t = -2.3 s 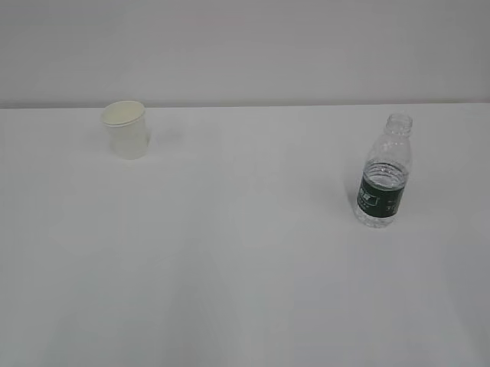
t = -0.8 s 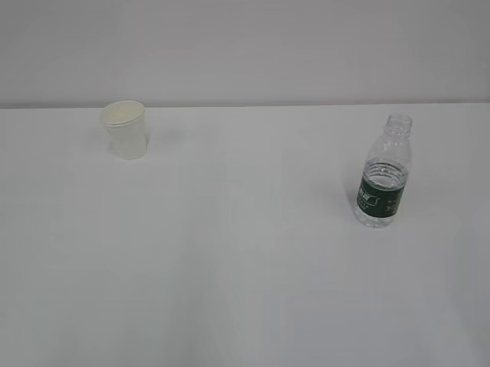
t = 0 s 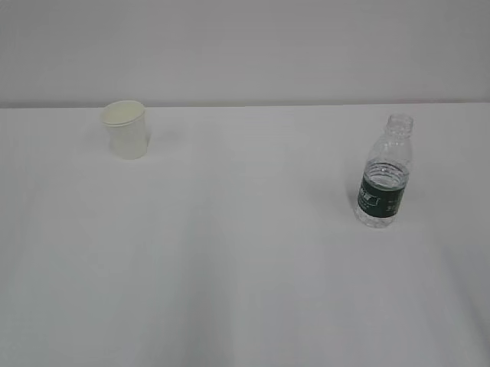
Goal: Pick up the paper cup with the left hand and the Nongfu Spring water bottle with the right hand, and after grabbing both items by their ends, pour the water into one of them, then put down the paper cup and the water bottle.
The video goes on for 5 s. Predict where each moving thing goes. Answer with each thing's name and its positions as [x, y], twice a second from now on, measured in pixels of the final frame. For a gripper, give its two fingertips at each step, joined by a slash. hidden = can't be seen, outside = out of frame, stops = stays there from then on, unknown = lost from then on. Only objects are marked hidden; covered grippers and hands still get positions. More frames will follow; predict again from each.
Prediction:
robot's left gripper: outside outside outside outside outside/[6, 127] [12, 138]/[54, 143] [48, 188]/[85, 195] stops
robot's right gripper: outside outside outside outside outside [453, 176]/outside [406, 211]/[440, 207] [381, 213]/[426, 207] [366, 203]/[408, 197] [355, 196]/[395, 191] [349, 190]/[388, 185]

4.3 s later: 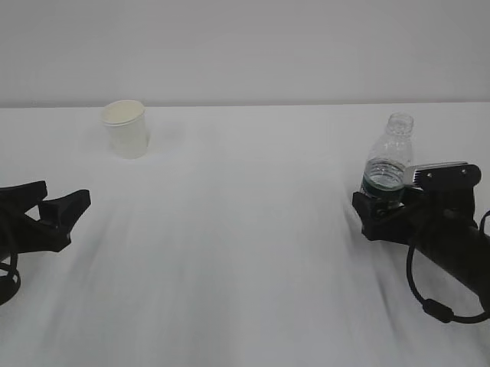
clear water bottle with green label: [384, 174] [384, 173] [384, 173] [386, 172] [390, 170] [390, 170] [397, 170] [409, 165] [420, 159] [425, 157] [423, 161]
robot's left gripper: [49, 189]/[85, 196] [50, 189]/[84, 195] [50, 189]/[85, 196] [50, 189]/[85, 196] [50, 189]/[85, 196] [50, 189]/[85, 196] [51, 188]/[85, 195] [60, 191]/[93, 198] [70, 169]/[103, 175] [55, 137]/[99, 141] [79, 140]/[120, 143]
robot's right gripper: [356, 200]/[396, 194] [351, 191]/[390, 186] [350, 189]/[389, 184] [355, 188]/[389, 184] [361, 186]/[386, 184] [362, 187]/[387, 183] [367, 189]/[392, 184] [386, 175]/[414, 170] [395, 173]/[424, 168] [390, 175]/[419, 169] [389, 180]/[417, 174]

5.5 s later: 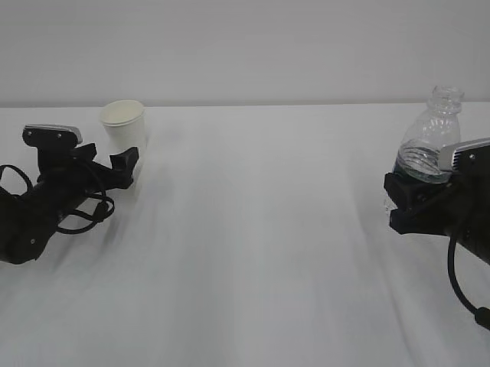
white paper cup: [126, 130] [126, 130] [126, 130] [126, 130] [126, 130] [126, 130] [126, 130] [126, 130] [125, 134] [125, 151] [180, 182]
robot's left gripper: [100, 148]/[135, 151] [106, 135]/[139, 137] [109, 136]/[143, 138] [109, 135]/[144, 137] [112, 125]/[147, 128] [116, 123]/[149, 125] [117, 124]/[150, 126] [122, 123]/[146, 124] [125, 130]/[147, 132] [119, 146]/[143, 151] [191, 176]/[208, 190]

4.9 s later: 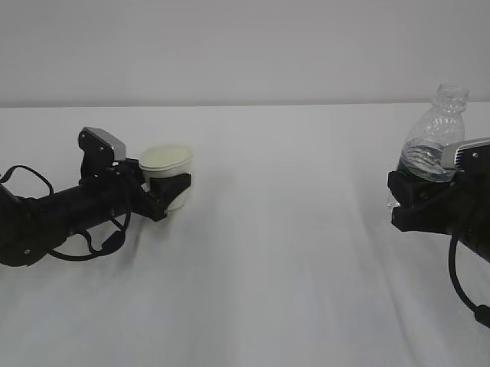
white paper cup: [167, 178] [220, 195] [272, 213] [303, 223] [305, 225] [325, 235] [331, 236] [330, 233] stops
clear water bottle with green label: [426, 159] [425, 162] [424, 166] [421, 170] [416, 177] [419, 171] [420, 170] [420, 173] [421, 173] [423, 169] [423, 168]
robot's left gripper: [172, 168]/[190, 180] [255, 191]/[270, 213] [299, 210]/[314, 238] [304, 209]/[319, 235] [309, 214]/[324, 241] [336, 225]/[351, 256] [335, 223]/[351, 254] [334, 221]/[350, 251] stops
robot's right gripper: [392, 179]/[420, 173] [392, 182]/[420, 176] [392, 185]/[420, 179] [389, 190]/[417, 181] [388, 201]/[414, 189] [394, 193]/[421, 177] [401, 194]/[426, 174] [403, 196]/[426, 173] [412, 187]/[434, 161] [414, 180]/[434, 152] [416, 178]/[433, 148]

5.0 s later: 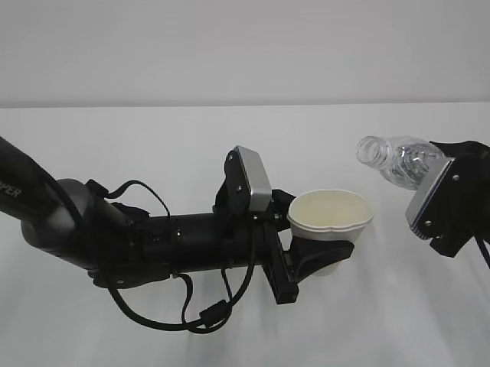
clear water bottle with green label: [423, 168] [422, 168] [422, 167] [421, 164] [420, 159] [419, 162] [418, 163] [417, 164] [418, 161] [417, 162] [415, 166]
robot's right gripper: [416, 177]/[433, 148] [418, 175]/[432, 145] [419, 172]/[432, 141] [420, 171]/[432, 140] [421, 155]/[434, 123] [418, 166]/[427, 134] [419, 166]/[426, 135] [419, 165]/[426, 134] [421, 161]/[427, 130] [420, 162]/[425, 131] [417, 166]/[422, 135]

